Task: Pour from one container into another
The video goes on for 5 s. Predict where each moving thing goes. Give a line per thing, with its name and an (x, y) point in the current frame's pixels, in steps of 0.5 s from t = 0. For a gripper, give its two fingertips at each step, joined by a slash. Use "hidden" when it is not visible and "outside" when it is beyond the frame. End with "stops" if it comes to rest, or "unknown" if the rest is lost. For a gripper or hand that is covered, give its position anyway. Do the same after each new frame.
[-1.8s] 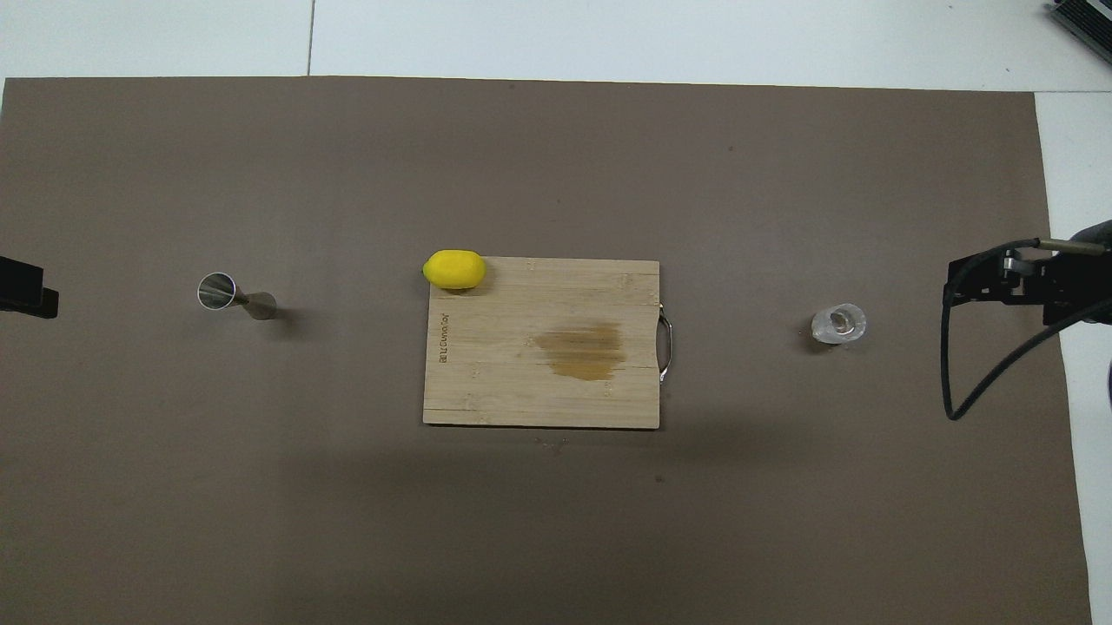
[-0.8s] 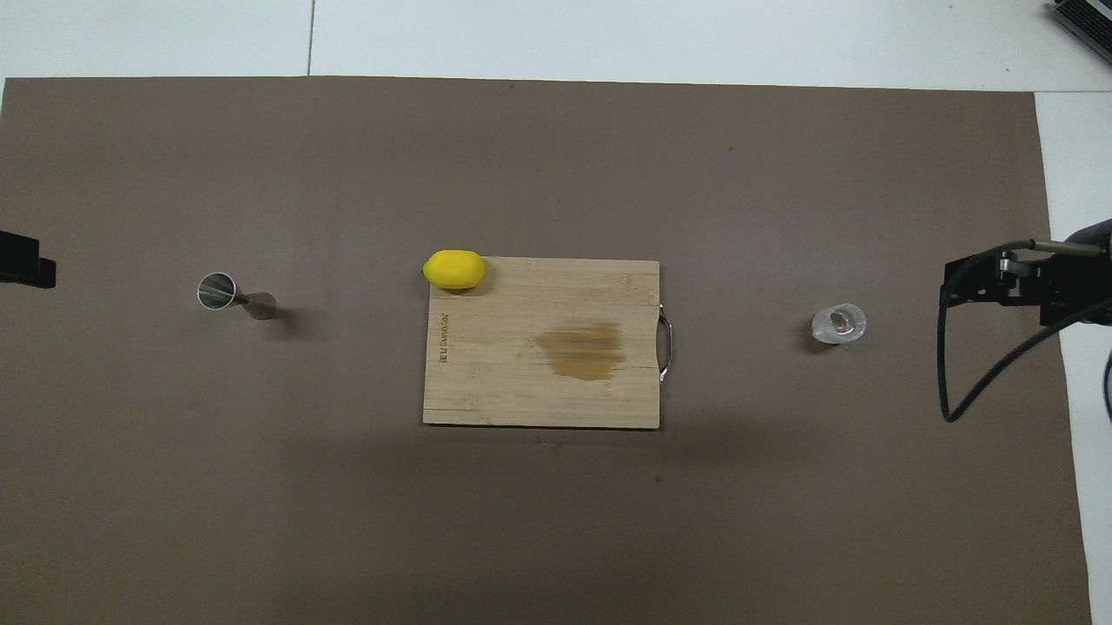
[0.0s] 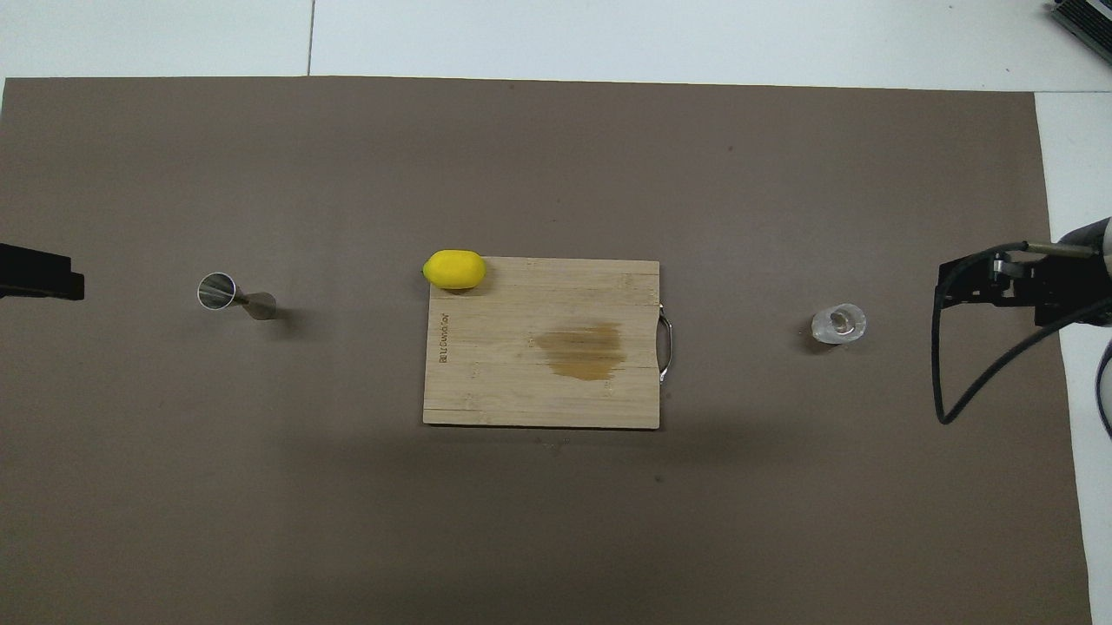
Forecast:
robot's left gripper: (72, 285)/outside (116, 252)/(7, 253) (79, 258)/outside (85, 303)/(30, 263) (83, 309)/(61, 239) (91, 317)/(86, 246) (131, 308)/(129, 239) (132, 330)/(129, 265) (174, 344)/(167, 280) (182, 334)/(171, 272) (206, 322)/(194, 260)

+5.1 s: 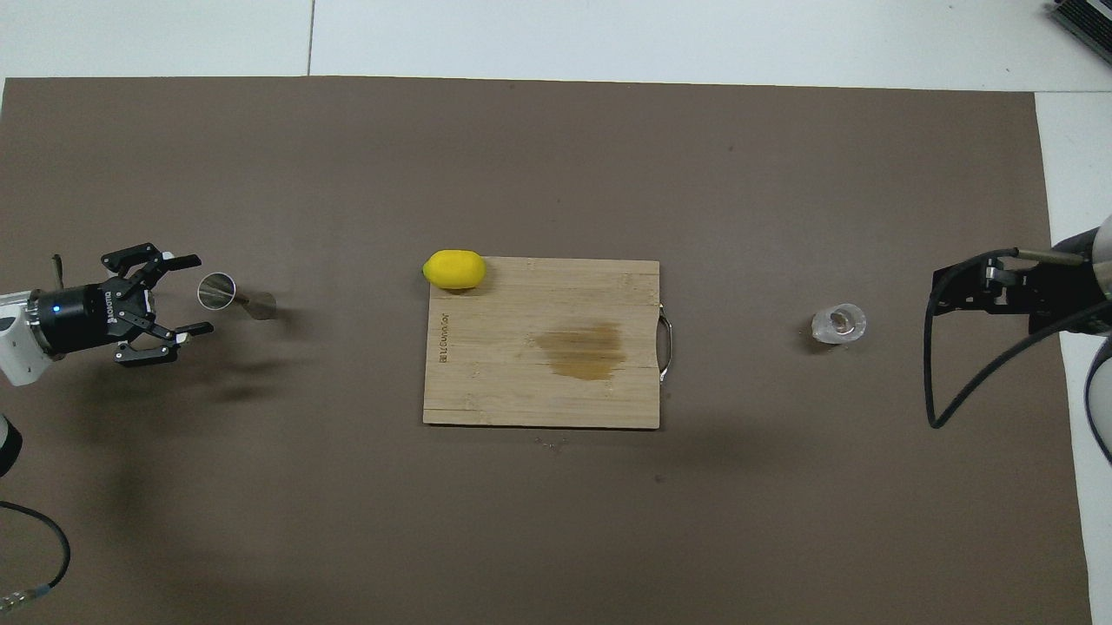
steel jigger: (233, 297) (233, 297) (233, 297) (233, 297) (233, 297) (234, 298) (235, 299) (236, 294) (272, 282) (357, 275) (479, 278)
robot's left gripper: (209, 322)/(198, 261) (218, 323)/(207, 262) (229, 325)/(219, 264) (229, 327)/(221, 265) (229, 323)/(222, 268) (230, 317)/(223, 273) (231, 311)/(225, 277) (230, 307)/(225, 273) (255, 293)/(253, 257) (353, 288)/(354, 250) (488, 287)/(478, 249)
robot's right gripper: (1033, 325)/(938, 307) (1033, 326)/(938, 307) (1032, 327)/(937, 308) (1032, 327)/(938, 309) (1032, 328)/(938, 309) (1032, 328)/(938, 309) (1032, 328)/(938, 309) (1033, 328)/(938, 309) (1036, 334)/(943, 303) (1016, 359)/(945, 292) (968, 363)/(936, 283)

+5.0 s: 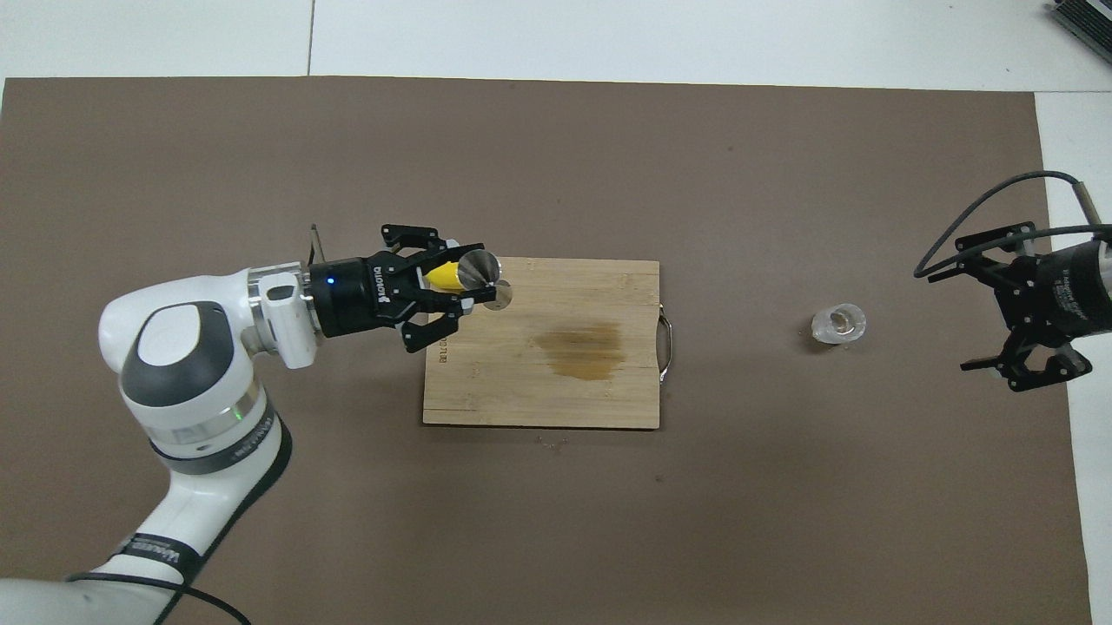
steel jigger: (483, 278) (563, 296) (570, 308) (593, 332) (593, 339) stops
small clear glass: (837, 325) (837, 325) (837, 325) (837, 325) (837, 325) (837, 325) (837, 325) (819, 312) (762, 293) (691, 290) (649, 307)
robot's left gripper: (492, 287)/(482, 249) (586, 306)/(568, 272) (588, 318)/(571, 285) (612, 344)/(595, 311) (609, 352)/(590, 317) (607, 365)/(576, 306) (546, 332)/(514, 272) (421, 316)/(397, 250) (270, 330)/(254, 259) (92, 352)/(81, 274) outside
robot's right gripper: (968, 363)/(936, 283) (938, 356)/(922, 285) (905, 350)/(895, 287) (870, 357)/(863, 298) (844, 362)/(842, 303) (832, 353)/(830, 305) (825, 343)/(825, 307) (812, 328)/(811, 295) (750, 314)/(747, 279) (679, 314)/(675, 278) (644, 335)/(638, 299)

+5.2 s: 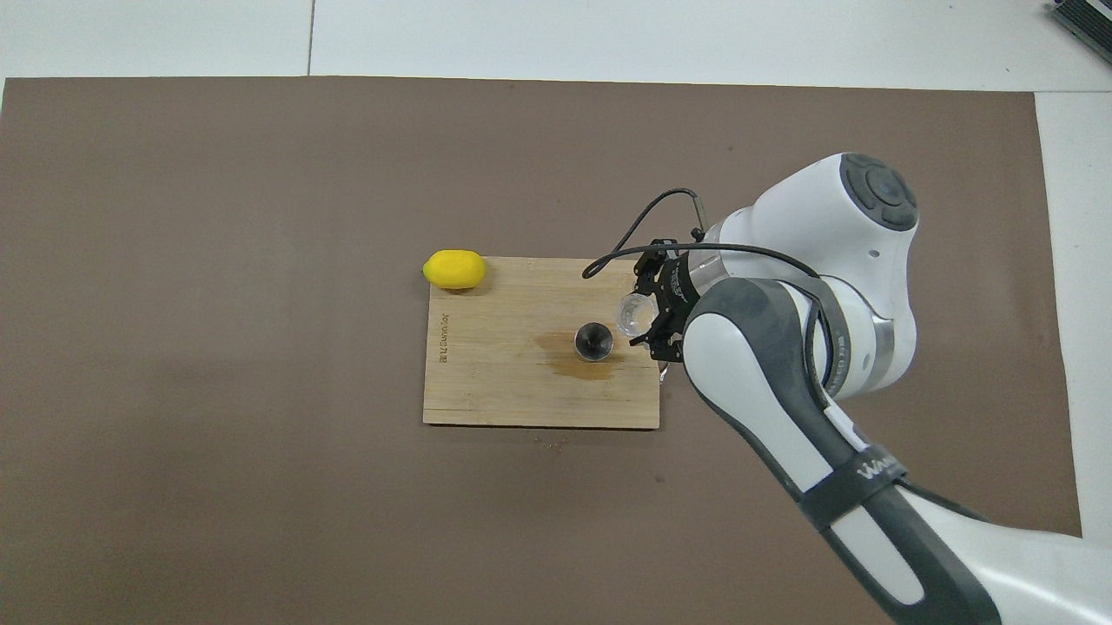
small clear glass: (638, 314) (632, 323) hidden hidden hidden (613, 339) (615, 327) (626, 323) (686, 318) (762, 330) (782, 335)
robot's left gripper: outside (72, 334)/(69, 250) (198, 276)/(135, 232) (159, 316)/(76, 292) (157, 300)/(63, 294) (178, 296)/(84, 293) (170, 295)/(76, 294) stops
robot's right gripper: (637, 341)/(630, 305) (641, 345)/(632, 309) (635, 358)/(621, 324) (639, 358)/(622, 324) (641, 355)/(623, 321) (633, 355)/(618, 320) (629, 347)/(617, 312) (634, 346)/(623, 311) (681, 339)/(671, 306) (758, 347)/(750, 315) (776, 358)/(766, 318)

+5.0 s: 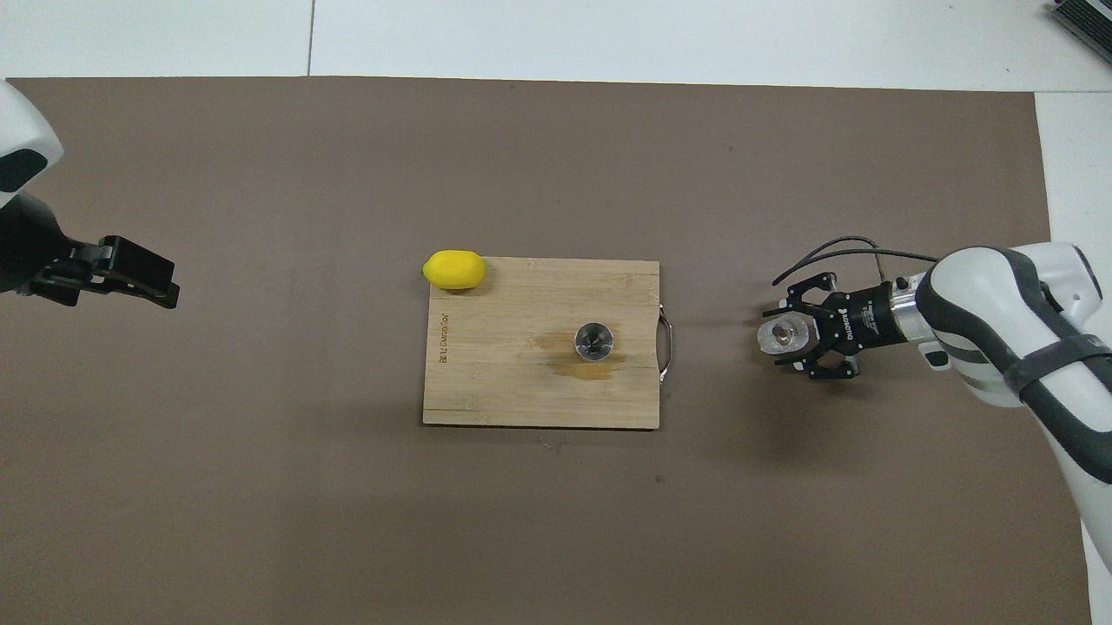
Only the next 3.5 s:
robot's left gripper: (169, 295)/(76, 294) (169, 295)/(76, 294) (169, 295)/(76, 294) (169, 295)/(76, 294) (162, 292)/(68, 292) (121, 286)/(25, 291) (80, 295)/outside (65, 319)/outside
robot's right gripper: (776, 359)/(766, 317) (827, 365)/(811, 305) (871, 368)/(835, 316) (837, 359)/(774, 334) (928, 313)/(845, 293) (989, 304)/(895, 287) (1004, 308)/(912, 300) (1010, 310)/(915, 301)

